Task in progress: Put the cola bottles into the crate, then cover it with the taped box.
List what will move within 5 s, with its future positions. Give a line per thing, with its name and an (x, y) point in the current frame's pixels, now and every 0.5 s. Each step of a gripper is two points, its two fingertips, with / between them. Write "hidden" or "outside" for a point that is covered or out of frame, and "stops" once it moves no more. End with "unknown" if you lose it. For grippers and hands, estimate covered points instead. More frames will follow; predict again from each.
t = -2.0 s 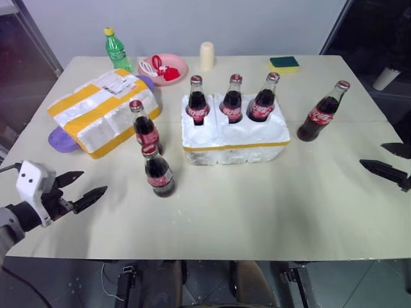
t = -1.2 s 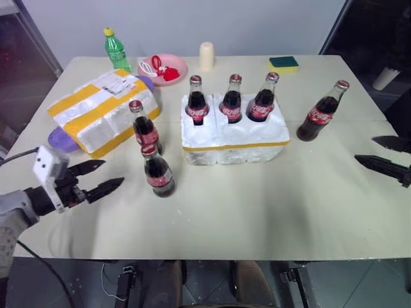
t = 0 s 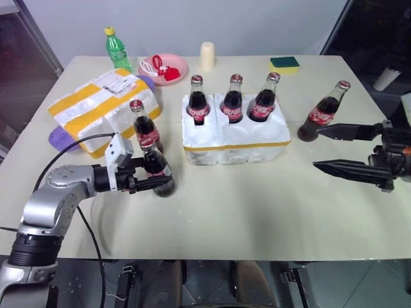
glass cola bottle: (158, 170) (194, 130) (220, 120) (236, 121) stops
glass cola bottle: (147, 130) hidden (147, 130) (147, 130) (147, 130) (147, 130) (146, 129) (143, 126) (170, 69) (198, 106) (200, 121)
left gripper: (159, 162)/(173, 178) (198, 124)/(211, 144) (224, 114)/(238, 132) (241, 114)/(254, 130) (208, 117)/(227, 137) (132, 134)/(153, 154) (131, 127)/(152, 141) (139, 122)/(156, 135) (173, 71)/(188, 85) (198, 98)/(210, 116) (195, 101)/(210, 125)
right gripper: (316, 131)/(313, 164) (310, 130)/(305, 161) (312, 128)/(304, 159) (315, 127)/(304, 157) (309, 128)/(298, 156) (301, 125)/(292, 154) (301, 123)/(292, 151) (303, 124)/(294, 151) (307, 126)/(297, 153) (320, 128)/(304, 153) (333, 123)/(310, 143)

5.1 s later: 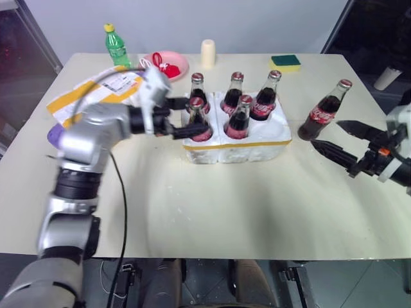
glass cola bottle: (322, 114) (322, 114) (322, 114) (322, 113) (336, 74) (290, 95) (276, 112) (272, 119) stops
white foam box with yellow tape: (105, 111) (105, 111) (105, 111) (105, 111) (105, 111) (105, 111) (105, 111) (105, 111) (105, 111) (106, 110) (113, 100)
left gripper: (195, 101)/(209, 127) (193, 129)/(196, 165) (200, 128)/(206, 164) (198, 126)/(207, 162) (184, 128)/(195, 158) (181, 123)/(193, 153) (160, 116)/(176, 145) (92, 127)/(113, 151) (54, 134)/(73, 158) (72, 128)/(83, 147) (77, 115)/(85, 127)
right gripper: (336, 122)/(311, 141) (344, 121)/(317, 128) (335, 119)/(310, 121) (328, 107)/(308, 113) (336, 69)/(316, 79) (290, 92)/(274, 103) (297, 88)/(279, 105) (320, 94)/(304, 117) (334, 114)/(324, 148) (336, 121)/(326, 160) (338, 120)/(328, 158)

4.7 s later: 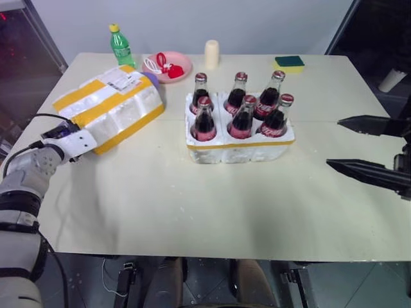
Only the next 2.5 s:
white foam box with yellow tape: (107, 109) (117, 94) (181, 77) (246, 64) (241, 99) (241, 99)
left gripper: (76, 128)/(85, 141) (78, 106)/(85, 117) (128, 83)/(132, 95) (180, 67)/(182, 79) (168, 81)/(171, 114) (128, 119)/(141, 150)
right gripper: (336, 123)/(326, 161) (340, 119)/(329, 157) (335, 117)/(323, 152) (330, 116)/(315, 147) (329, 113)/(313, 143) (336, 126)/(322, 155)

